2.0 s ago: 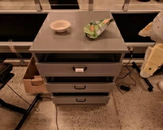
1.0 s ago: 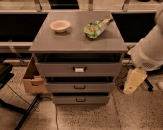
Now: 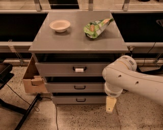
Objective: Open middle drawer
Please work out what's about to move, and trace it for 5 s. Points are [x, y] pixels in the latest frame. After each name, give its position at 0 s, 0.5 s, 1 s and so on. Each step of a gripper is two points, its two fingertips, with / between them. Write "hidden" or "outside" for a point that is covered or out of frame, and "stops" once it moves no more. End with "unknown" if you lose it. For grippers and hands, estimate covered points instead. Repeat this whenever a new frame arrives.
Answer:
gray drawer with black handle: [80, 86] [80, 86] [80, 86] [80, 86] [80, 86] [80, 86] [80, 86] [80, 86] [80, 88] [80, 90] [80, 88]
robot gripper with yellow fingers: [109, 112]/[110, 81] [109, 112]/[110, 81] [106, 109]/[107, 81] [102, 105]/[103, 80] [100, 104]/[100, 80] [99, 101]/[98, 79] [97, 99]/[97, 78] [98, 95]/[97, 83] [99, 95]/[98, 87] stops

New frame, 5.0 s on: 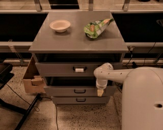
gray drawer with black handle: [80, 88] [80, 87] [80, 87] [80, 89] [80, 92] [80, 92] [80, 93] [80, 94] [80, 94] stops
robot gripper with yellow fingers: [100, 96]/[99, 88] [99, 100]/[100, 82] [99, 98]/[100, 85] [102, 97]/[101, 92] [104, 99]/[104, 95] [105, 100]/[104, 96] [105, 101]/[105, 96] [106, 103]/[106, 98] [106, 104]/[106, 99] [107, 105]/[107, 101] [107, 106]/[107, 102]

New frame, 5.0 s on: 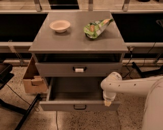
gray drawer with black handle: [80, 95] [80, 95] [80, 95] [80, 95] [80, 95] [80, 95] [80, 95] [80, 95] [80, 97] stops
robot gripper with yellow fingers: [107, 106]/[107, 102] [108, 106]/[107, 102] [108, 106]/[107, 102] [107, 112]/[108, 94] [106, 116]/[108, 93] [106, 119]/[109, 95] [107, 120]/[110, 97] [107, 118]/[109, 102] [108, 116]/[109, 107] [109, 118]/[109, 108] [107, 126]/[109, 102]

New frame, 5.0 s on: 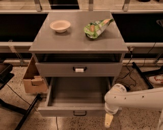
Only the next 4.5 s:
gray drawer with black handle: [80, 98] [80, 100] [79, 101] [79, 103] [79, 106] [80, 108] stops
robot gripper with yellow fingers: [107, 126]/[109, 102] [109, 128]/[111, 109] [111, 129]/[112, 116] [112, 129]/[113, 120] [114, 129]/[114, 125] [114, 129]/[114, 128] [115, 129]/[115, 129] [114, 129]/[115, 124] [114, 129]/[116, 118] [124, 129]/[125, 112]

